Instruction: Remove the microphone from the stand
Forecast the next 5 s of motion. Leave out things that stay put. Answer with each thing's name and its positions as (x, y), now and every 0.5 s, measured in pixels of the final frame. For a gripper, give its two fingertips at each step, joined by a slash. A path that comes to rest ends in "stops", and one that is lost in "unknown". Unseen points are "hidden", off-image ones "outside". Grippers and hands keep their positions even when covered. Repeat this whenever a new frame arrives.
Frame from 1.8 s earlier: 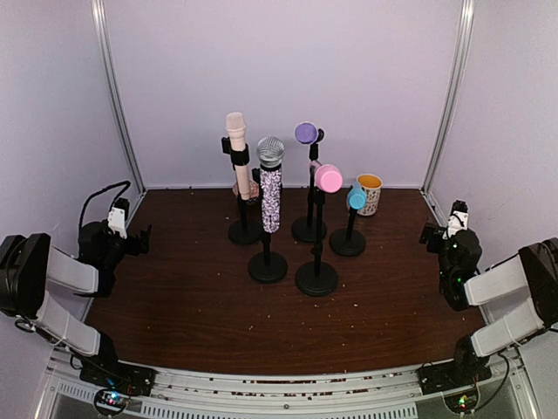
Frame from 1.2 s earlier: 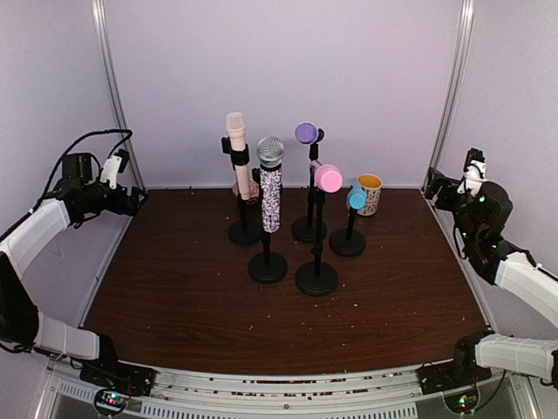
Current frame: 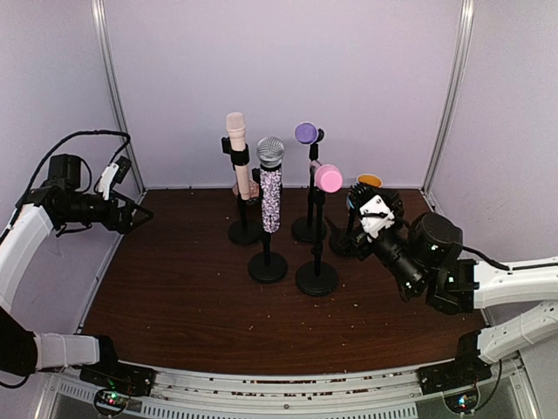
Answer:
pink microphone: (326, 176) (326, 176) (326, 176) (333, 177) (314, 188) (238, 197) (174, 190) (158, 185) (155, 183) stops
black stand with forked clip: (317, 246) (317, 246) (317, 246) (327, 253) (318, 275) (261, 291) (204, 286) (186, 282) (180, 279) (178, 278) (179, 284)
robot's left gripper: (134, 204)/(152, 215) (135, 200)/(151, 212) (133, 197)/(149, 209) (131, 196)/(147, 209) (129, 198)/(144, 212) (130, 199)/(142, 213) (136, 203)/(143, 218) (154, 207)/(158, 219) (163, 219)/(166, 227) (166, 213)/(169, 218) (169, 219)/(169, 221)
robot's right gripper: (326, 217)/(365, 187) (308, 187)/(347, 163) (310, 176)/(330, 164) (315, 177)/(335, 163) (304, 196)/(323, 176) (221, 193)/(241, 170) (155, 194)/(174, 174) (143, 182)/(163, 165) stops

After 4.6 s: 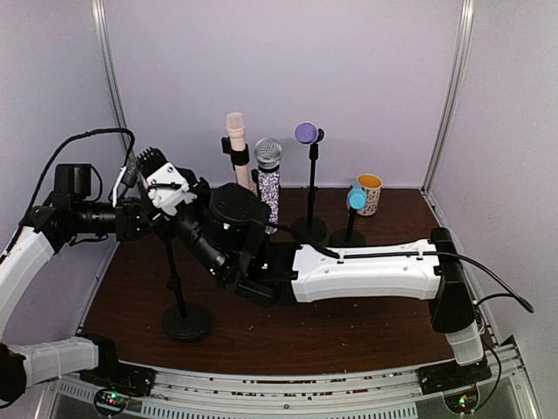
pink microphone: (153, 184) (155, 182) (157, 184) (159, 182) (181, 168) (309, 107) (440, 139) (425, 187) (402, 219) (400, 237) (399, 249)
black stand with forked clip: (178, 278) (178, 281) (176, 272) (180, 269) (180, 264) (176, 259) (178, 253) (180, 253) (178, 260) stops
robot's left gripper: (168, 215)/(169, 219) (168, 217)/(168, 219) (165, 211)/(166, 215) (167, 208)/(169, 211) (164, 202)/(167, 205) (161, 207)/(164, 210) (165, 202)/(168, 205) (166, 201)/(172, 207) (158, 205)/(171, 225) (149, 207)/(163, 229) (142, 208)/(157, 229)
robot's right gripper: (141, 182)/(162, 166) (141, 181)/(162, 165) (144, 186)/(164, 169) (151, 196)/(171, 177) (155, 192)/(178, 170) (275, 100)/(308, 88) (450, 124)/(466, 133) (423, 188)/(436, 197) (408, 192)/(417, 201) (404, 229)/(413, 237) (403, 230)/(418, 242)

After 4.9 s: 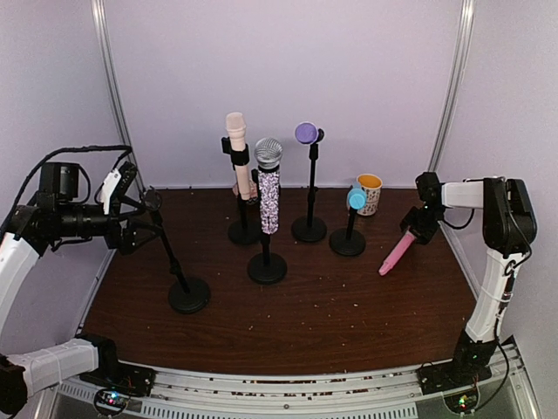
black stand with forked clip: (178, 260) (178, 260) (178, 260) (178, 260) (178, 260) (178, 260) (178, 260) (178, 260) (178, 259) (182, 255) (187, 251)
robot's left gripper: (145, 209)/(160, 231) (133, 210)/(148, 229) (124, 207)/(137, 225) (122, 207)/(135, 228) (120, 207)/(134, 230) (118, 204)/(132, 228) (120, 204)/(134, 227) (122, 204)/(135, 227) (123, 205)/(135, 228) stops
robot's right gripper: (404, 230)/(417, 241) (400, 227)/(415, 240) (359, 202)/(377, 216) (240, 269)/(259, 273) (188, 287)/(205, 290) (170, 284)/(182, 292) (168, 266)/(175, 274) (173, 266)/(176, 270) (175, 266)/(177, 268) (182, 261)/(185, 263) (188, 255)/(190, 257)

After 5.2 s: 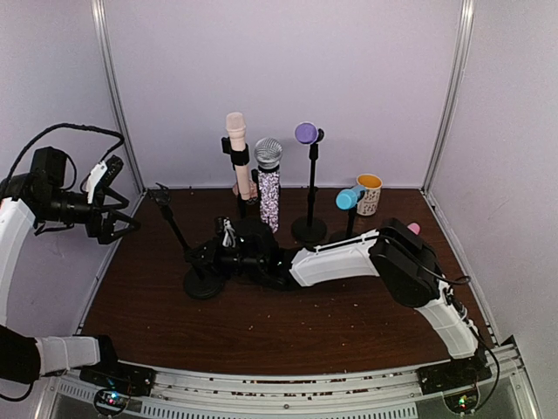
black stand with forked clip: (188, 251) (200, 264) (204, 270) (205, 272) (205, 272) (205, 271) (199, 256) (187, 231) (181, 218) stops
robot's left gripper: (128, 204)/(139, 225) (131, 201)/(142, 220) (147, 212)/(158, 230) (168, 225)/(176, 244) (192, 234)/(194, 255) (200, 241)/(199, 253) (190, 229)/(190, 235) (174, 192)/(175, 196) (165, 185)/(174, 203) (146, 183)/(157, 200) (144, 204)/(157, 216)
robot's right gripper: (190, 257)/(193, 259) (195, 256)/(203, 260) (201, 261)/(219, 264) (214, 276)/(231, 274) (257, 275)/(271, 271) (304, 275)/(316, 272) (331, 265)/(344, 262) (342, 239)/(356, 238) (303, 206)/(336, 201) (263, 193)/(301, 180) (255, 190)/(284, 179)

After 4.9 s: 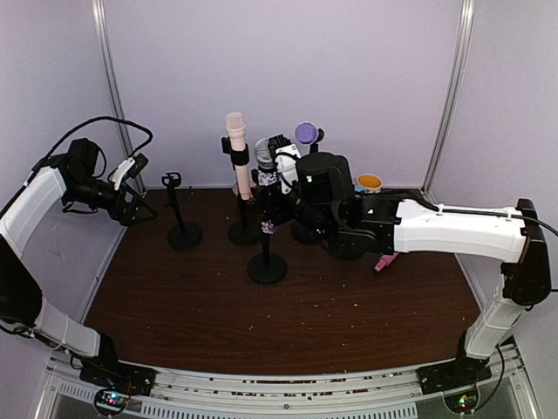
glittery microphone with silver head: (269, 183) (268, 182) (257, 196) (246, 211) (244, 219) (248, 222) (248, 222) (263, 213) (320, 190) (398, 254) (412, 269)
black stand with wide clip: (267, 237) (267, 237) (252, 252) (238, 267) (237, 276) stops
robot's left gripper: (145, 203)/(157, 216) (150, 202)/(161, 216) (168, 208)/(173, 227) (185, 196)/(180, 223) (212, 197)/(198, 230) (229, 202)/(215, 232) (231, 209)/(218, 233) (229, 217)/(223, 227) (230, 210)/(217, 236) (219, 201)/(206, 239) (209, 202)/(201, 238)
robot's right gripper: (255, 189)/(285, 178) (259, 185)/(277, 179) (257, 198)/(272, 191) (236, 219)/(248, 208) (226, 230)/(246, 207) (236, 215)/(249, 201) (236, 214)/(247, 201) (237, 222)/(248, 209) (339, 135)/(350, 133) (402, 232)/(413, 239) (417, 248)/(428, 259)

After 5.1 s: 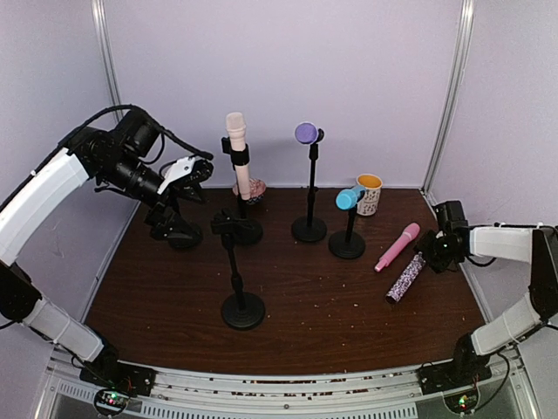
black stand with wide clip: (237, 276) (237, 276) (237, 276) (237, 276) (237, 276) (237, 276) (230, 259) (219, 215) (204, 202) (199, 195) (199, 190)
robot's left gripper: (207, 203)/(200, 239) (198, 214)/(194, 248) (194, 209)/(194, 237) (186, 207)/(188, 231) (180, 202)/(183, 227) (179, 202)/(182, 227) (181, 213)/(183, 237) (189, 236)/(185, 253) (199, 243)/(193, 255) (199, 247)/(197, 250) (198, 231)/(196, 235)
robot's right gripper: (415, 248)/(428, 261) (409, 244)/(422, 261) (373, 219)/(393, 233) (245, 293)/(275, 270) (224, 293)/(248, 273) (226, 278)/(236, 270) (224, 273)/(232, 268) (202, 225)/(211, 220) (186, 209)/(194, 205) (172, 204)/(188, 197) (186, 209)/(207, 206)

